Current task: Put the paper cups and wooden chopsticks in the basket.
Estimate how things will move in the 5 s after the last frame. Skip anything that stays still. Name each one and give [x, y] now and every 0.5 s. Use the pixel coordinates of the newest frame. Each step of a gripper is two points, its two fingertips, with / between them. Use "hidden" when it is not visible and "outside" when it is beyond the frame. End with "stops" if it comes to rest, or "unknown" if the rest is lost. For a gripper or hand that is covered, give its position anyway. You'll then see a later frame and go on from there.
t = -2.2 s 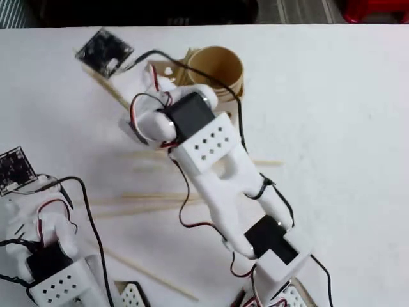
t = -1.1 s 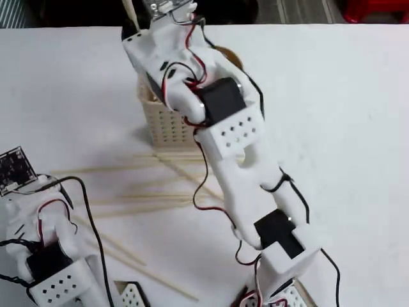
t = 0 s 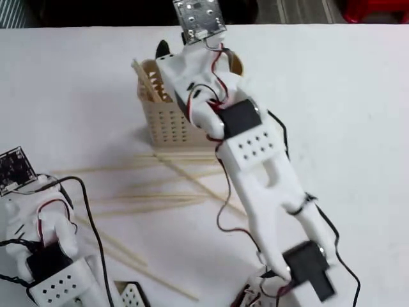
wooden chopstick: [144, 210] [144, 210] [144, 210] [144, 210] [144, 210] [146, 213] [147, 219] [148, 222] [147, 222] [146, 215] [151, 195]
wooden chopstick: [135, 201] [135, 201] [135, 201] [135, 201] [135, 201] [137, 206] [139, 215] [140, 219] [140, 219] [140, 211] [143, 192]
left gripper: [42, 187]/[56, 183] [63, 184]/[78, 184] [89, 181]/[103, 187] [130, 179]/[139, 200] [147, 184]/[153, 212] [150, 193]/[154, 218] [152, 202]/[156, 223] [153, 203]/[156, 224] [154, 204]/[158, 229] [156, 203]/[160, 221] [158, 190]/[160, 197]
right gripper: [163, 41]/[185, 34] [216, 86]/[235, 81] [265, 125]/[282, 123] [290, 138]/[307, 139] [298, 141]/[314, 144] [299, 141]/[315, 144] [302, 141]/[318, 144] stops

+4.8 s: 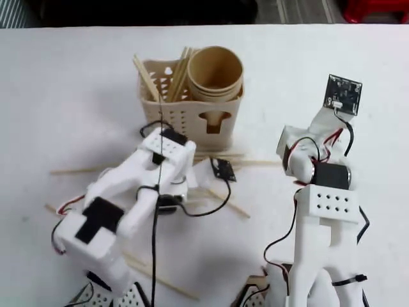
wooden chopstick: [158, 100] [158, 100] [158, 100] hidden hidden hidden [157, 109] stops
wooden chopstick: [147, 207] [157, 178] hidden hidden hidden [174, 88] stops
wooden chopstick: [139, 203] [149, 175] hidden hidden hidden [172, 92] stops
left gripper: [157, 201]/[159, 209] [160, 173]/[162, 180] [171, 115]/[176, 120] [185, 13]/[193, 12] [178, 26]/[192, 28] [171, 40]/[191, 44] [86, 52]/[111, 56] [47, 113]/[73, 113] [42, 151]/[64, 148] [42, 179]/[60, 175] [43, 180]/[61, 177]
right gripper: [303, 141]/[319, 145] [303, 141]/[319, 145] [303, 141]/[319, 145] [303, 141]/[319, 145] [303, 142]/[319, 146] [302, 143]/[318, 146] [302, 143]/[318, 146] [307, 139]/[323, 142] [244, 161]/[257, 156] [165, 191]/[174, 174] [162, 205]/[170, 184]

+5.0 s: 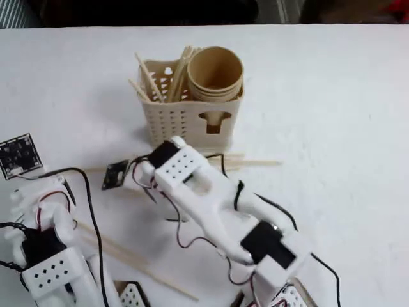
wooden chopstick: [178, 195] [178, 195] [179, 201] [180, 206] [180, 212] [179, 214] [176, 223] [174, 233] stops
wooden chopstick: [183, 178] [183, 178] [182, 189] [181, 199] [180, 207] [179, 210] [176, 214] [173, 219] [177, 209] [171, 191] [166, 127]
wooden chopstick: [202, 186] [202, 186] [198, 191] [194, 196] [189, 199] [184, 198] [182, 206] [181, 216] [183, 208] [178, 192] [170, 131]
wooden chopstick: [226, 163] [226, 163] [224, 166] [222, 169] stops
right gripper: [162, 205]/[170, 184] [167, 205]/[174, 181] [166, 206]/[171, 185] [164, 207]/[169, 190] [162, 207]/[165, 192] [155, 201]/[160, 188] [157, 210]/[161, 196] [160, 223]/[164, 209] [159, 207]/[162, 200] [160, 191]/[163, 184] [155, 118]/[162, 114]

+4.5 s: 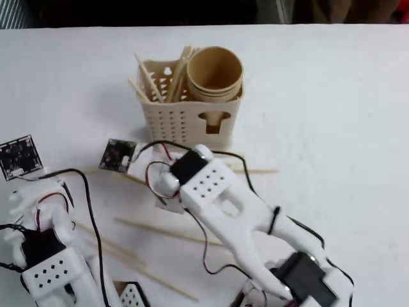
wooden chopstick: [171, 191] [166, 127] [161, 64] [165, 66] [172, 84] [175, 91] stops
wooden chopstick: [178, 192] [170, 131] [163, 70] [166, 76] [172, 98] [174, 107] stops
wooden chopstick: [109, 169] [109, 169] [109, 169] [109, 169] [109, 169] [109, 169] [109, 169] [109, 169] [109, 169] [108, 164] [101, 151]
wooden chopstick: [175, 166] [175, 166] [175, 166] [175, 166] [175, 166] [175, 166] [175, 166] [175, 166] [175, 166] [175, 163] [172, 154]
left gripper: [42, 182]/[60, 178] [42, 182]/[60, 178] [42, 182]/[60, 178] [42, 182]/[60, 178] [42, 182]/[60, 178] [38, 174]/[57, 170] [40, 164]/[59, 162] [70, 162]/[87, 174] [83, 157]/[100, 175] [89, 153]/[101, 172] [92, 151]/[96, 169]
right gripper: [160, 191]/[163, 184] [155, 118]/[162, 114] [150, 46]/[161, 43] [162, 57]/[175, 53] [178, 88]/[192, 82] [192, 125]/[208, 117] [210, 155]/[225, 148] [237, 148]/[253, 144] [242, 147]/[258, 143] stops

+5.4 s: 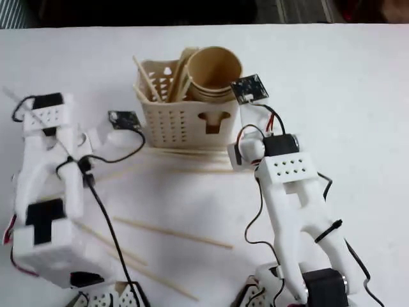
wooden chopstick: [91, 182] [91, 152] [102, 88] [144, 42] hidden hidden [157, 100] stops
left gripper: [88, 178]/[91, 184] [78, 155]/[81, 161] [95, 96]/[100, 99] [139, 42]/[147, 40] [155, 43]/[169, 43] [163, 58]/[185, 61] [77, 97]/[104, 97] [38, 152]/[63, 148] [43, 166]/[66, 162] [37, 171]/[60, 166] [31, 178]/[53, 171]
right gripper: [242, 147]/[258, 143] [242, 147]/[258, 143] [242, 147]/[258, 143] [242, 147]/[258, 143] [242, 147]/[258, 143] [242, 147]/[258, 143] [242, 147]/[258, 143] [222, 159]/[237, 150] [166, 212]/[176, 197] [157, 234]/[164, 220] [158, 234]/[165, 219]

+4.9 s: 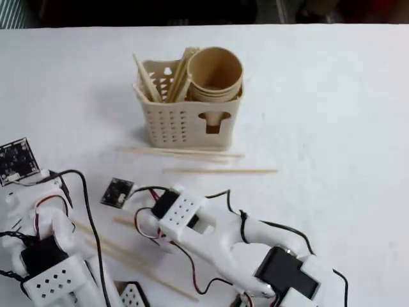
wooden chopstick: [174, 233] [174, 223] [175, 213] [175, 203] [176, 109] [165, 27] [161, 46] [157, 98] stops
right gripper: [157, 236]/[164, 221] [160, 224]/[166, 212] [162, 211]/[167, 203] [164, 199]/[169, 194] [174, 119]/[183, 117] [159, 26]/[171, 28] [157, 46]/[166, 45] [175, 74]/[202, 58] [189, 152]/[206, 137] [220, 184]/[226, 162] [228, 184]/[230, 161]

